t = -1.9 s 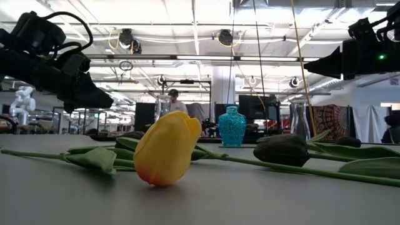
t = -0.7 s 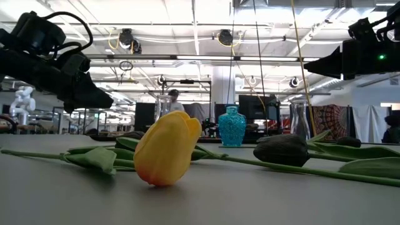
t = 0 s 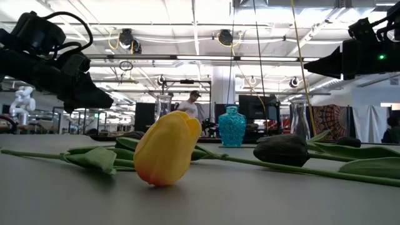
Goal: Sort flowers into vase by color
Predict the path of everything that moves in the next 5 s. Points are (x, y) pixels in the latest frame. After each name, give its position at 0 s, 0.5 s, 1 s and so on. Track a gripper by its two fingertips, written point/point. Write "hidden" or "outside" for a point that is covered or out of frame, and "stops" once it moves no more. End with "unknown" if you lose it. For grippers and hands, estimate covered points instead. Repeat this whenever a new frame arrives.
robot's right gripper: (304, 67)/(307, 70) (304, 68)/(307, 70) (304, 67)/(307, 70) (304, 68)/(307, 70) (304, 68)/(307, 70) (304, 68)/(307, 70) (304, 62)/(307, 72) (307, 37)/(303, 55) (286, 41)/(287, 54) (297, 70)/(300, 80) (315, 102)/(319, 108)

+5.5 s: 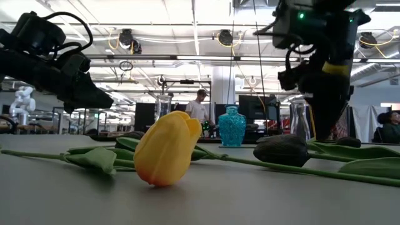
dark purple tulip: (338, 144) (338, 144) (338, 144) (338, 144) (338, 144) (311, 128) (284, 86) (286, 34) (306, 28) (294, 41) (282, 54)
robot's right gripper: (319, 141)/(323, 139) (318, 153)/(321, 149) (318, 157)/(322, 153) (319, 156)/(320, 155) (316, 156)/(317, 156) (277, 127)/(277, 127) (239, 64)/(239, 64) (256, 8)/(256, 8) outside (278, 15)/(278, 15) (269, 30)/(269, 30)

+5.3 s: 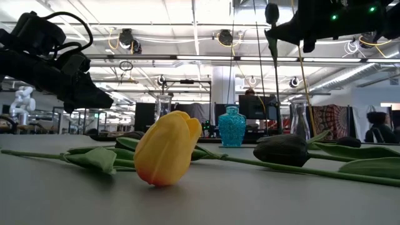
dark purple tulip: (275, 61) (274, 60) (273, 56) (271, 46) (248, 45) (228, 43) (208, 41) (193, 40) stops
robot's left gripper: (110, 106)/(111, 103) (110, 106)/(111, 103) (116, 94)/(117, 89) (123, 60)/(122, 55) (133, 54)/(130, 44) (146, 35)/(141, 23) (175, 28)/(171, 17) (192, 24)/(190, 13) (198, 15)/(196, 4) (198, 14)/(197, 9) (197, 13)/(197, 12)
robot's right gripper: (267, 33)/(267, 34) (266, 31)/(266, 31) (265, 23)/(265, 23) (266, 10)/(266, 10) (240, 12)/(240, 12) (206, 1)/(206, 1) outside outside outside stops

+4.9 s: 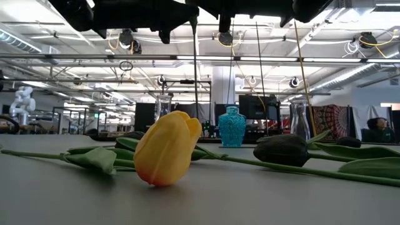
dark purple tulip: (194, 42) (188, 44) (170, 43) (157, 43) (158, 38) (155, 41) (160, 55) (162, 65) (162, 76) (166, 84) (173, 84)
robot's left gripper: (197, 12)/(197, 11) (194, 29)/(194, 29) (173, 17)/(174, 17) (160, 20)/(160, 20) (158, 10)/(158, 10) (154, 17)/(154, 17) (161, 31)/(161, 31) (166, 43)/(166, 42) (166, 49)/(166, 48) (164, 53)/(167, 50) (159, 50)/(161, 46)
robot's right gripper: outside (188, 2)/(189, 9) (193, 11)/(195, 18) outside/(223, 0) (262, 14)/(261, 21) (269, 36)/(269, 42) (269, 32)/(269, 39) (269, 34)/(269, 41) (269, 35)/(269, 42) (269, 36)/(269, 42) (269, 42)/(269, 48)

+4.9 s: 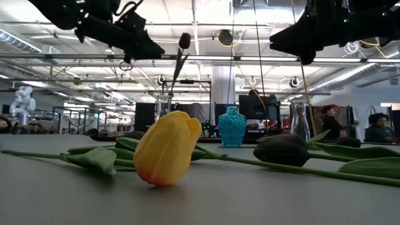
robot's left gripper: (160, 54)/(163, 50) (159, 33)/(156, 24) (138, 53)/(133, 46) stops
robot's right gripper: (269, 40)/(269, 46) (269, 42)/(269, 48) (275, 45)/(271, 54) (293, 63)/(288, 76) (315, 74)/(309, 90) (350, 104)/(342, 119) (376, 146)/(365, 151) outside outside outside outside

